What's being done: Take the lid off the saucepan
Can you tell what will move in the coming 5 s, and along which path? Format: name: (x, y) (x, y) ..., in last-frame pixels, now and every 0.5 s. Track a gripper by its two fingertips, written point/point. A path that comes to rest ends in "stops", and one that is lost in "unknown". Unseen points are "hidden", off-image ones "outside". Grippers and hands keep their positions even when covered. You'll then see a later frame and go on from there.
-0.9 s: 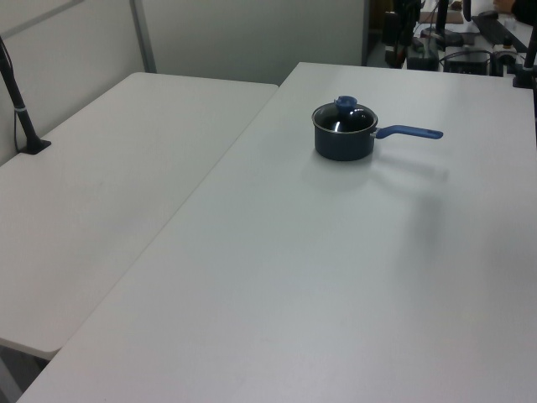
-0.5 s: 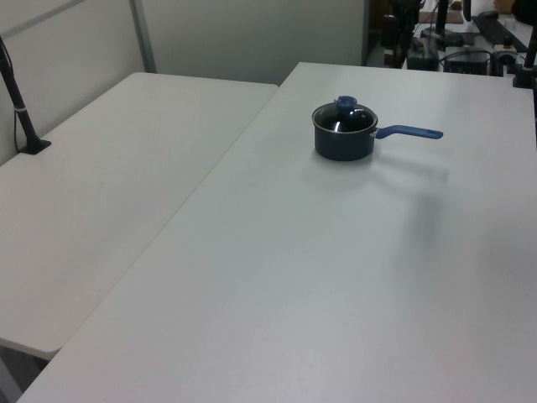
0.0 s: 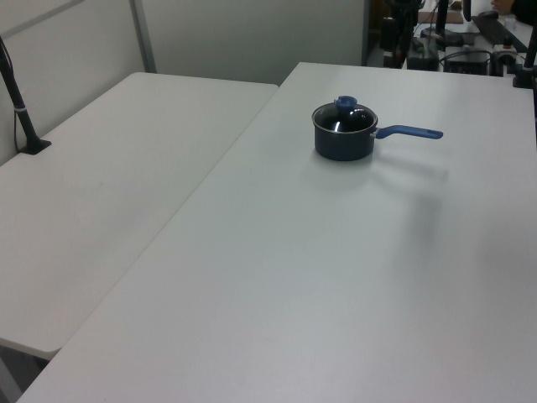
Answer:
glass lid with blue knob: (345, 117) (345, 117) (345, 117) (345, 117) (345, 117) (346, 117) (347, 102) (391, 149) (408, 182) (403, 196) (402, 197)
gripper: (404, 52)/(389, 67) (405, 50)/(390, 66) (392, 52)/(375, 68) (360, 86)/(338, 98) (356, 96)/(335, 108) (351, 104)/(336, 112) (352, 87)/(336, 96) (389, 127)/(378, 141) (408, 166)/(398, 182) (408, 170)/(394, 193) (388, 99)/(366, 119)

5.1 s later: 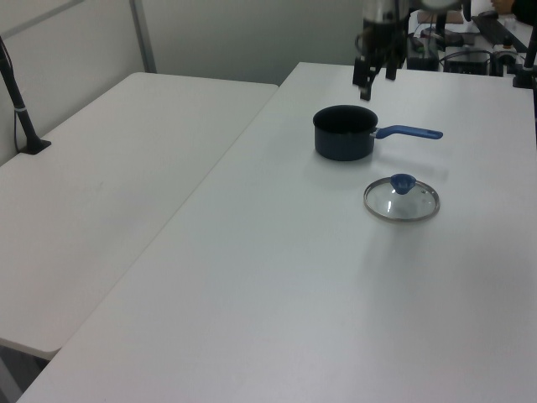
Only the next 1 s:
gripper: (389, 80)/(366, 99) (407, 44)/(383, 57) (410, 31)/(394, 44)

